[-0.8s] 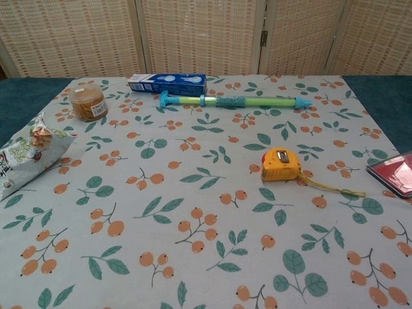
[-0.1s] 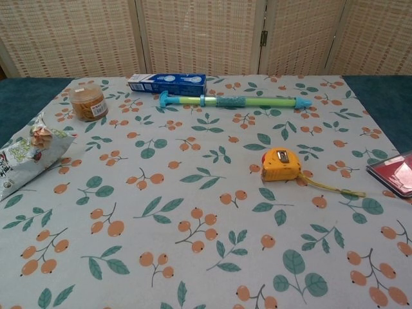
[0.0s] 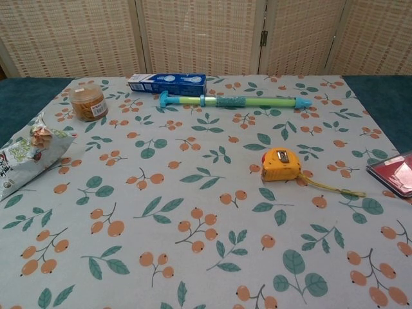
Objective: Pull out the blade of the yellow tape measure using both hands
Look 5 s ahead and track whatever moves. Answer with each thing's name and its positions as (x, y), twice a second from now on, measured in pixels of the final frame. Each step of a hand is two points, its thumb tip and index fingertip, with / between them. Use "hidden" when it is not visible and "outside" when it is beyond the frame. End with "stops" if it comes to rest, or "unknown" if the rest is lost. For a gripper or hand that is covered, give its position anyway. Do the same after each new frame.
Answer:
yellow tape measure: (281, 165) (281, 165) (281, 165) (281, 165) (280, 164) (282, 152) (253, 126) (217, 101) (194, 94) (187, 94) (186, 94)
left robot hand: outside outside outside outside outside outside outside (128, 83)/(144, 0) (162, 81)/(174, 0) (174, 83)/(187, 2) (175, 84)/(187, 6)
right robot hand: outside (384, 152)/(342, 89) (327, 169)/(288, 117) (297, 180)/(263, 139) (288, 176)/(262, 147) (288, 164)/(268, 138) (257, 137)/(245, 108) (219, 112)/(214, 79) (195, 106)/(194, 73) (187, 106)/(187, 73) (185, 106)/(186, 73)

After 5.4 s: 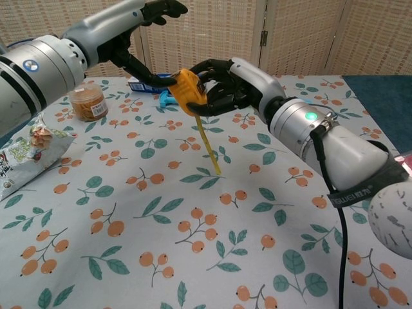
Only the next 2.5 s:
yellow tape measure: (188, 93) (188, 93) (190, 93) (200, 94) (227, 96) (260, 103)
left robot hand: (176, 82)/(187, 10) (171, 65)/(188, 29) (161, 39)/(183, 46) (153, 34)/(171, 49) (126, 23)/(142, 33) (86, 12)/(102, 23)
right robot hand: (187, 105)/(188, 72) (188, 106)/(190, 73) (191, 108)/(193, 75) (203, 111)/(203, 79) (243, 118)/(237, 86) (297, 131)/(285, 100)

